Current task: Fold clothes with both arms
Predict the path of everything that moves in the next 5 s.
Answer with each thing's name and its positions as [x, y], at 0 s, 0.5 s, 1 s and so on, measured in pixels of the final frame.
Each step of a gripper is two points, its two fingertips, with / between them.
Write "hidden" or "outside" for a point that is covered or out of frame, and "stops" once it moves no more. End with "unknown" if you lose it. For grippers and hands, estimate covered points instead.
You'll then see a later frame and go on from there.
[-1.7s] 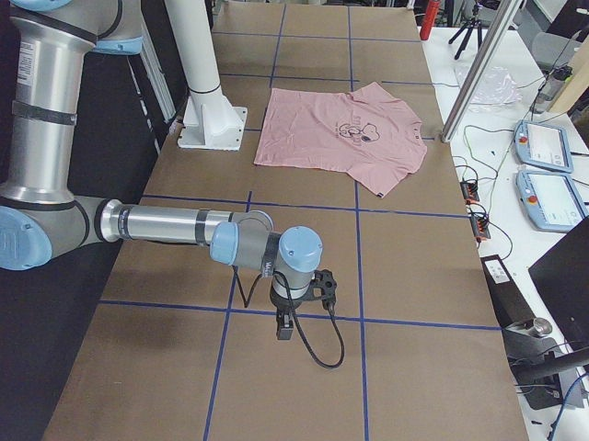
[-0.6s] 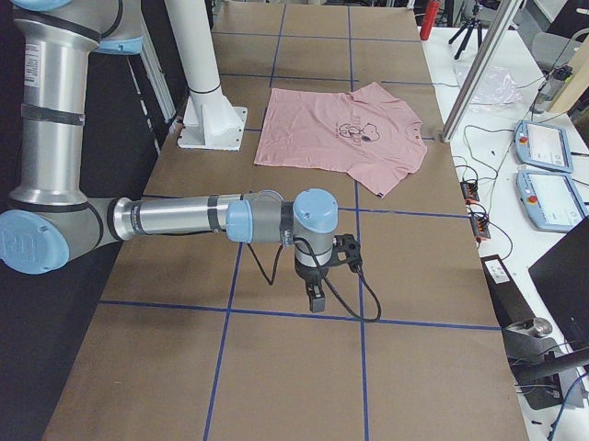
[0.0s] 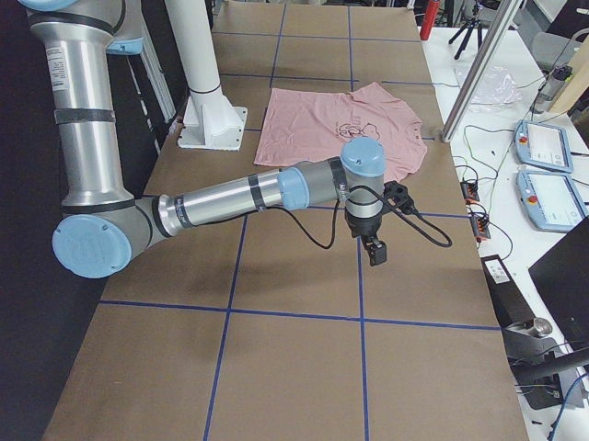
robot's right gripper: [355, 239]/[372, 265] [369, 228]/[385, 254] [381, 187]/[391, 212] [381, 166]/[386, 186] [386, 181]/[389, 195] [380, 185]/[381, 197] [378, 188]/[379, 198] [379, 189]/[380, 199] [379, 191]/[380, 200] [380, 194]/[380, 195] [385, 179]/[385, 180]

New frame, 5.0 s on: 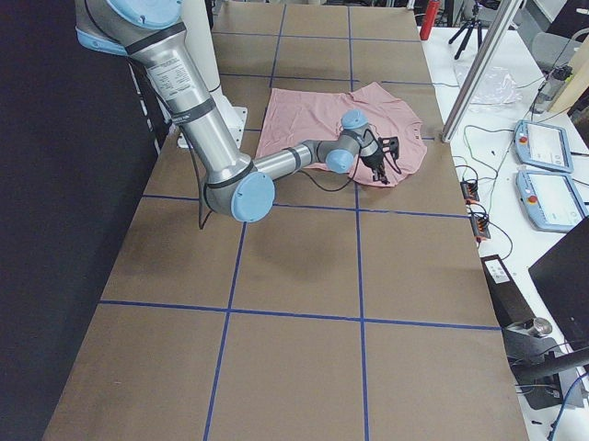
robot's left gripper: outside outside outside [368, 4]/[360, 11] [373, 35]/[370, 41] [376, 70]/[377, 75] [375, 78]/[375, 84] [372, 83]/[373, 88] [371, 86]/[371, 90] [372, 88]/[372, 88] [375, 86]/[375, 86]
robot's right gripper: [385, 179]/[385, 180] [379, 146]/[379, 146] [380, 138]/[378, 144] [386, 130]/[388, 146] [377, 154]/[384, 174] [374, 160]/[381, 180] stops

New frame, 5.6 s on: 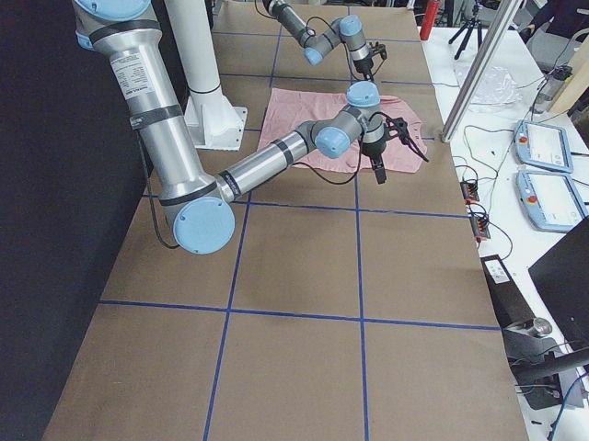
robot's left gripper: [375, 98]/[375, 98] [379, 101]/[379, 105] [365, 86]/[365, 95] [338, 71]/[336, 78] [305, 73]/[302, 79] [281, 85]/[281, 92] [273, 91]/[273, 97] stops
robot's right gripper: [375, 163]/[381, 183] [374, 161]/[381, 181] [361, 144]/[364, 164] [316, 129]/[314, 149] [277, 133]/[272, 150] [267, 135]/[263, 151] stops

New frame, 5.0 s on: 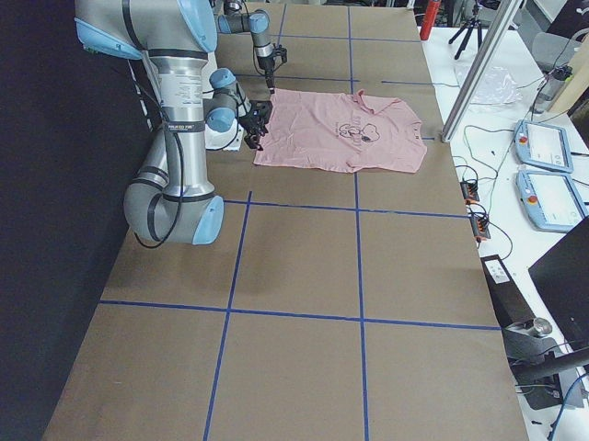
pink Snoopy T-shirt: [340, 132] [340, 132] [340, 132] [340, 132] [340, 132] [340, 132] [340, 132] [339, 132] [337, 130] [315, 123] [321, 126]
robot's left gripper: [273, 91]/[273, 96] [273, 93]/[273, 96] [273, 94]/[273, 94] [273, 94]/[273, 95] [273, 94]/[273, 95] [273, 94]/[273, 95] [273, 94]/[273, 95] [273, 94]/[273, 95] [269, 86]/[269, 86] [256, 43]/[256, 43] [277, 42]/[277, 42]
robot's right gripper: [266, 135]/[262, 151] [267, 135]/[263, 151] [267, 135]/[262, 151] [261, 146]/[257, 156] [261, 154]/[257, 163] [261, 157]/[257, 167] [260, 160]/[257, 168] [259, 162]/[259, 163] [258, 152]/[258, 152] [247, 118]/[246, 119] [263, 108]/[263, 109]

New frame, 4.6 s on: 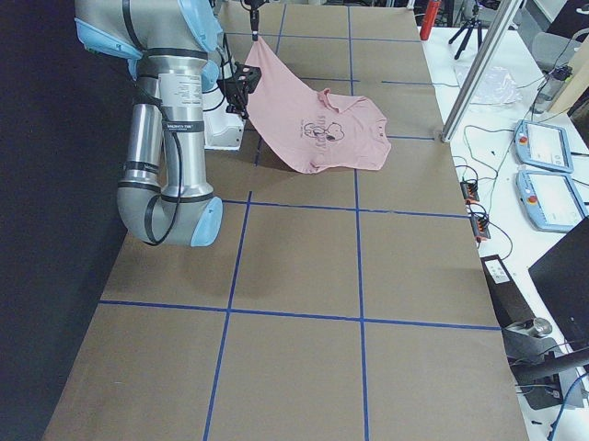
pink Snoopy T-shirt: [312, 122] [322, 126] [328, 129] [333, 131] [338, 133] [338, 133] [338, 133] [338, 133] [337, 133] [337, 132] [346, 121]
robot's left gripper: [256, 39]/[256, 39] [284, 43]/[284, 43] [330, 46]/[330, 46] [354, 58]/[354, 58] [366, 76]/[366, 80] [362, 69]/[360, 79] [327, 79]/[325, 86] [307, 93]/[306, 98] [303, 96]/[303, 99] [304, 96]/[304, 96] [333, 80]/[333, 80]
robot's right gripper: [246, 116]/[246, 116] [269, 108]/[269, 109] [315, 114]/[315, 114] [351, 127]/[351, 128] [370, 147]/[369, 151] [371, 138]/[371, 153] [366, 135]/[368, 152] stops

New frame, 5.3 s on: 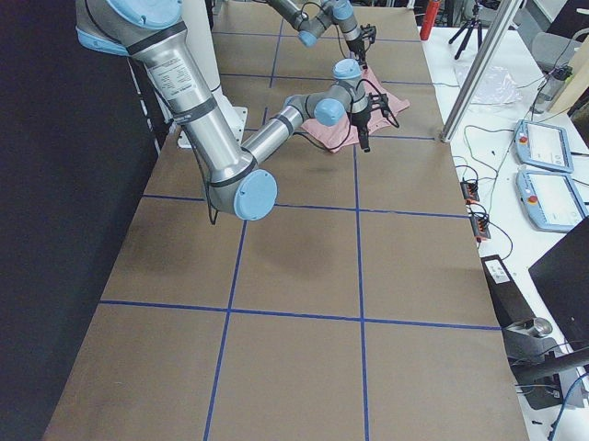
pink Snoopy T-shirt: [352, 113] [359, 109] [365, 106] [371, 103] stops
robot's left gripper: [363, 71]/[362, 71] [401, 70]/[401, 70] [404, 59]/[402, 67] [403, 48]/[398, 59] stops
robot's right gripper: [366, 135]/[367, 152] [366, 133]/[367, 150] [365, 122]/[364, 139] [365, 103]/[362, 117] [356, 114]/[355, 122] [353, 121]/[352, 128] [352, 121]/[351, 127] [350, 124]/[349, 130] [350, 125]/[349, 130] [349, 128]/[349, 128] [347, 125]/[347, 125]

